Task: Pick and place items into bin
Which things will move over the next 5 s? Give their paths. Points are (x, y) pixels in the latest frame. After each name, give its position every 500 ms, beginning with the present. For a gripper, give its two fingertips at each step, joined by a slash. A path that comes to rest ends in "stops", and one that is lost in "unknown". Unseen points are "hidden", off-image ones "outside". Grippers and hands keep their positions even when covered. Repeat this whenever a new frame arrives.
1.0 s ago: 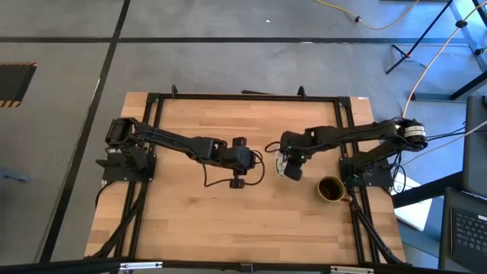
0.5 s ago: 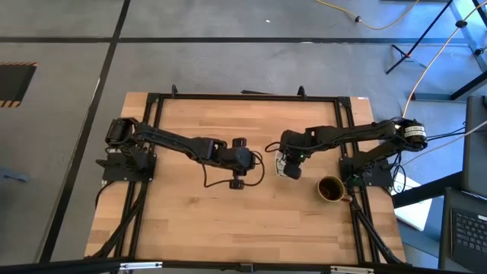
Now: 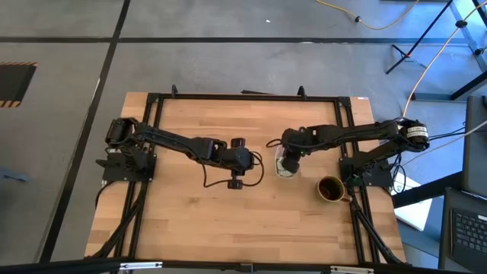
robot's left gripper: (249, 164)/(249, 168) (245, 154)/(245, 157) (212, 136)/(212, 138) (199, 138)/(199, 141) (191, 137)/(191, 139) (189, 141)/(189, 143) (191, 141)/(191, 144) stops
robot's right gripper: (286, 155)/(289, 150) (290, 152)/(292, 146) (298, 155)/(299, 149) (309, 154)/(309, 148) (310, 155)/(310, 149) (306, 157)/(306, 151) stops

